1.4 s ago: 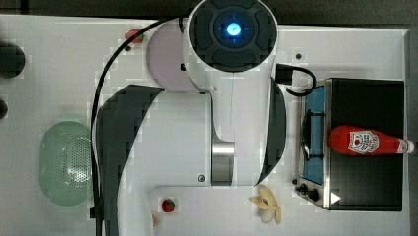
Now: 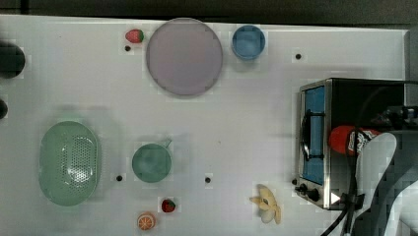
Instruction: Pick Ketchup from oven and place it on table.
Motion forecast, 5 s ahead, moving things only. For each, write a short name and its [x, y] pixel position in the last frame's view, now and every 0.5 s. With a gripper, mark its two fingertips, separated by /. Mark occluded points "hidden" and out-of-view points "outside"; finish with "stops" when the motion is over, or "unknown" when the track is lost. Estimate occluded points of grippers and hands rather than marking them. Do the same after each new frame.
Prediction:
red ketchup bottle: [368, 141] [368, 140] [367, 139] [361, 135] [306, 104] [263, 80] hidden [228, 114] [228, 120] [229, 122] hidden
robot gripper: [378, 117]/[378, 162] [374, 120]/[374, 159] [370, 122]/[370, 155] [360, 121]/[361, 148] [302, 90]/[310, 117] [248, 70]/[261, 95] [221, 92]/[233, 114] [221, 102]/[233, 125] [217, 100]/[233, 130] [220, 81]/[239, 116] [237, 56]/[261, 96]

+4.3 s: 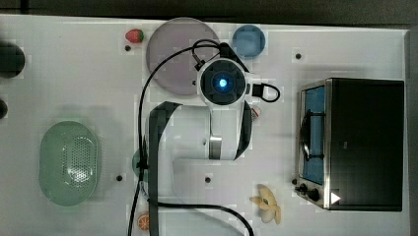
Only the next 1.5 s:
robot gripper: [214, 91]/[231, 123] [231, 65]/[253, 103] [233, 49]/[257, 90] [227, 42]/[250, 83]

